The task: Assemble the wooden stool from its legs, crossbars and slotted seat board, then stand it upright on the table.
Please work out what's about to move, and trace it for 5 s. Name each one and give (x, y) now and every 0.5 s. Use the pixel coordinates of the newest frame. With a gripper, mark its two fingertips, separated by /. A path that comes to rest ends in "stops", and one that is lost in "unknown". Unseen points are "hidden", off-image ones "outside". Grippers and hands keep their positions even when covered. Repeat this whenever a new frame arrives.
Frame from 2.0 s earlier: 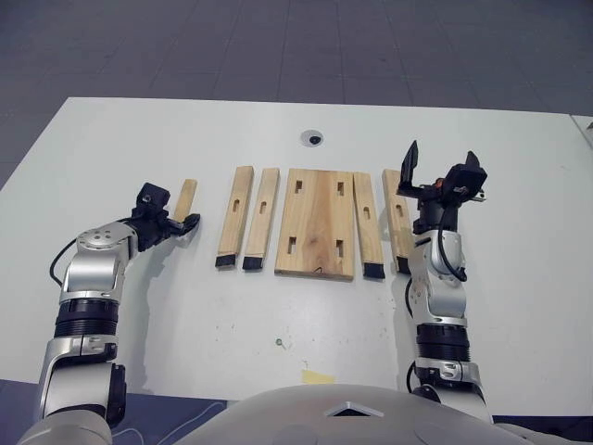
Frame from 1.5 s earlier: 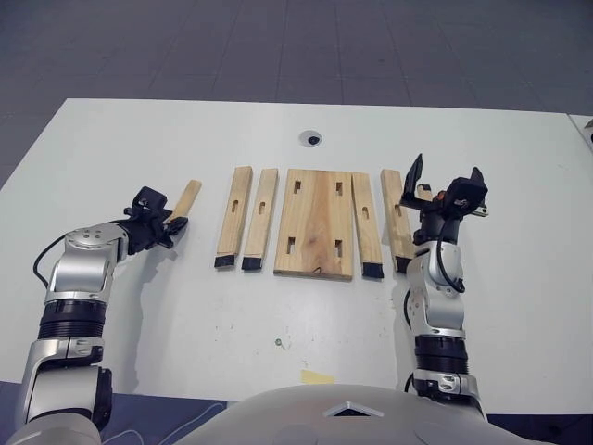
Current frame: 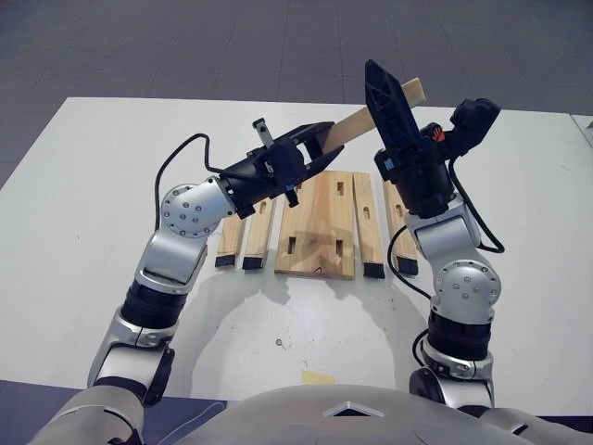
short wooden crossbar: (369, 117) (372, 123) (408, 133) (406, 186) (397, 194) (394, 191) (392, 189) (393, 186) stops
slotted wooden leg: (368, 224) (368, 224) (368, 224) (368, 224) (368, 224) (370, 222) (372, 221) (375, 219) (382, 218) stops
left gripper: (335, 122)/(345, 146) (339, 129)/(349, 151) (285, 67)/(310, 104) (166, 18)/(230, 38) (167, 41)/(234, 62) (170, 44)/(238, 68) (174, 48)/(241, 73) (173, 50)/(240, 77) (167, 63)/(235, 85) stops
right gripper: (370, 60)/(376, 83) (377, 84)/(381, 101) (422, 103)/(423, 114) (414, 163)/(417, 172) (403, 172)/(408, 180) (398, 169)/(405, 177) (392, 167)/(402, 174) (391, 165)/(402, 171) (391, 145)/(410, 147) (400, 61)/(438, 55) (377, 80)/(425, 72)

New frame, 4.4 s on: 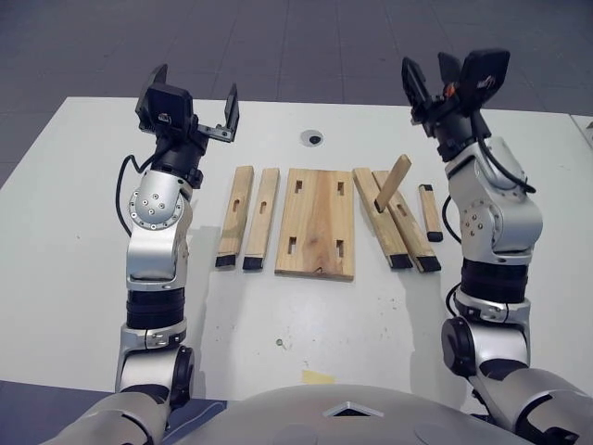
short wooden crossbar: (393, 184) (392, 183) (391, 183) (389, 184) (391, 184) (388, 184) (385, 184) (385, 184) (388, 184) (394, 184) (379, 184)
left gripper: (166, 64)/(234, 83) (170, 64)/(238, 83) (173, 63)/(241, 83) (175, 62)/(243, 82) (183, 88)/(247, 100) (158, 92)/(224, 107) (145, 99)/(212, 115) (150, 107)/(217, 123) (156, 112)/(222, 127) (160, 113)/(226, 128) (169, 115)/(234, 131)
right gripper: (405, 57)/(440, 52) (382, 76)/(428, 68) (362, 96)/(415, 86) (353, 118)/(402, 103) (384, 87)/(430, 79) (366, 184)/(407, 172) (359, 244)/(398, 230) (362, 249)/(402, 234) (362, 254)/(402, 236) (362, 251)/(404, 237) (373, 247)/(399, 237)

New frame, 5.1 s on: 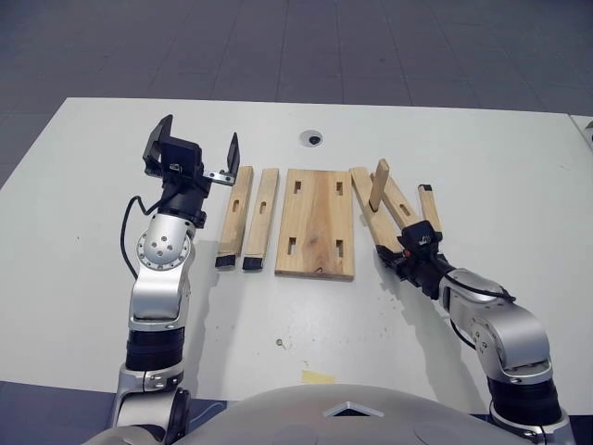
short wooden crossbar: (379, 184) (376, 144) (380, 129) (334, 72) (283, 21) (262, 34) (264, 30) (233, 5) (262, 99) (284, 137) (260, 179)
slotted wooden leg: (261, 219) (259, 219) (259, 219) (259, 219) (259, 219) (259, 219) (259, 219) (259, 219) (257, 218) (248, 216) (248, 216)
slotted wooden seat board: (317, 223) (313, 225) (313, 225) (313, 225) (313, 225) (313, 225) (313, 225) (313, 225) (310, 226) (297, 230) (298, 230)
slotted wooden leg: (377, 217) (384, 187) (385, 176) (345, 124) (301, 79) (287, 100) (280, 90) (239, 42) (203, 77) (228, 109) (214, 169)
left gripper: (170, 115)/(235, 132) (164, 102)/(232, 115) (159, 66)/(229, 77) (217, 46)/(252, 79) (270, 31)/(269, 84) (240, 19)/(235, 61) (246, 19)/(237, 46) (181, 0)/(178, 0) (196, 9)/(172, 20) (227, 44)/(196, 54) (206, 121)/(183, 130)
right gripper: (376, 246)/(398, 236) (386, 205)/(410, 197) (389, 188)/(413, 182) (360, 152)/(387, 136) (329, 123)/(358, 97) (317, 141)/(343, 114) (315, 146)/(341, 119) (311, 173)/(347, 138) (345, 230)/(384, 198) (327, 254)/(361, 220) (335, 240)/(375, 211)

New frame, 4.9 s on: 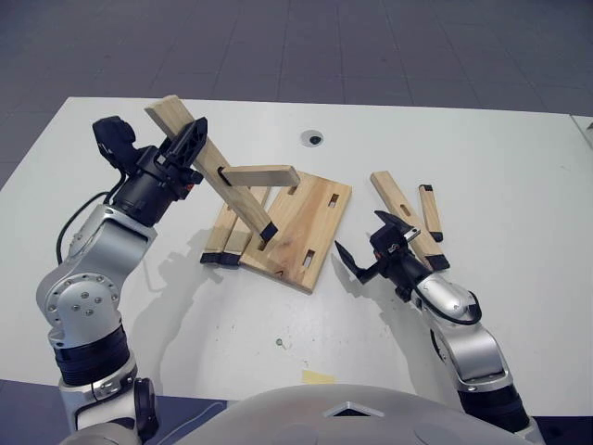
short wooden crossbar: (259, 175) (265, 194) (272, 216) (282, 233) stops
slotted wooden leg: (228, 214) (228, 214) (228, 214) (228, 214) (228, 214) (228, 214) (228, 214) (223, 212) (218, 211) (225, 164) (238, 84)
slotted wooden leg: (213, 167) (216, 179) (221, 194) (228, 208) stops
left gripper: (205, 118)/(182, 127) (212, 135)/(187, 143) (222, 158)/(196, 166) (238, 190)/(212, 195) (215, 80)/(189, 81) (174, 113)/(196, 116) (177, 208)/(225, 214) (183, 226)/(225, 232) (186, 230)/(215, 239) (192, 185)/(216, 201) (196, 110)/(224, 133)
right gripper: (335, 241)/(374, 211) (336, 236)/(377, 207) (337, 233)/(378, 203) (336, 234)/(376, 202) (332, 233)/(374, 202) (331, 231)/(374, 204) (332, 231)/(374, 204) (331, 232)/(373, 205) (331, 230)/(374, 203) (342, 173)/(376, 160) (360, 79)/(378, 89)

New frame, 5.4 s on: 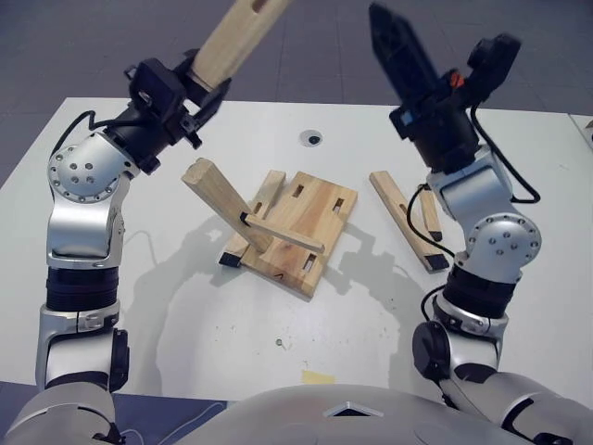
short wooden crossbar: (284, 233) (284, 233) (285, 234) (288, 235) (287, 236) (311, 245) (347, 257) (348, 248) (349, 226) (350, 204) (351, 197)
slotted wooden leg: (248, 20) (298, 39) (313, 45) (327, 50) (388, 51) (453, 67) (474, 91) (477, 96) (468, 108) (460, 119) (437, 137)
slotted wooden seat board: (301, 234) (301, 234) (302, 234) (303, 234) (303, 234) (310, 238) (322, 245) (322, 240) (319, 227) (317, 215) (317, 212)
slotted wooden leg: (228, 206) (228, 206) (230, 208) (232, 210) (231, 210) (252, 229) (285, 257) (288, 250) (294, 231) (300, 213) (304, 209)
left gripper: (199, 50)/(231, 79) (239, 62)/(265, 99) (251, 71)/(275, 108) (259, 74)/(282, 115) (188, 53)/(234, 100) (160, 62)/(220, 117) (244, 124)/(274, 195) (274, 155)/(283, 227) (291, 161)/(303, 213) (307, 167)/(323, 199) (314, 167)/(331, 194)
right gripper: (373, 4)/(380, 32) (378, 0)/(378, 3) (395, 0)/(387, 0) (397, 0)/(393, 0) (439, 0)/(435, 9) (488, 17)/(485, 34) (505, 43)/(503, 60) (505, 53)/(505, 69) (488, 68)/(496, 80) (470, 82)/(487, 91) (437, 106)/(460, 111)

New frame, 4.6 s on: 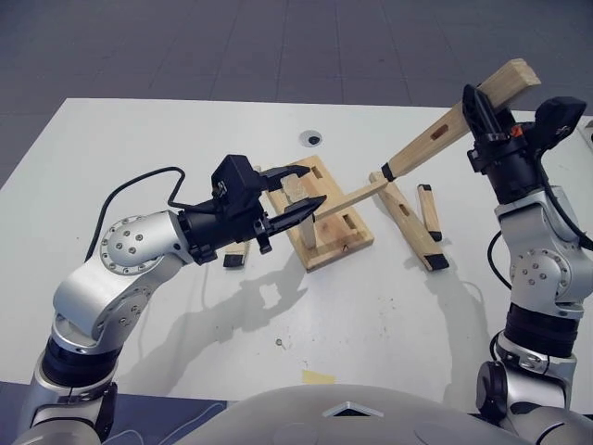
short wooden crossbar: (350, 199) (351, 197) (352, 195) (352, 196) (353, 194) (354, 191) (352, 192) (346, 193) (342, 191) (341, 189) (347, 185)
slotted wooden leg: (459, 121) (431, 141) (404, 161) (399, 164) (401, 162) (402, 159) (398, 161) (391, 164) (386, 163) (386, 160) (392, 156)
left gripper: (310, 169)/(327, 197) (315, 166)/(332, 194) (320, 164)/(337, 191) (321, 165)/(339, 192) (323, 165)/(342, 192) (324, 166)/(342, 193) (322, 165)/(340, 192) (314, 172)/(334, 199) (304, 159)/(337, 194) (297, 135)/(344, 181) (299, 140)/(344, 188)
right gripper: (467, 85)/(485, 94) (430, 111)/(454, 116) (393, 137)/(422, 138) (385, 143)/(414, 143) (386, 139)/(416, 137) (390, 132)/(414, 129) (389, 136)/(412, 132) (381, 142)/(404, 137) (375, 141)/(399, 137) (374, 139)/(399, 135) (381, 134)/(406, 131)

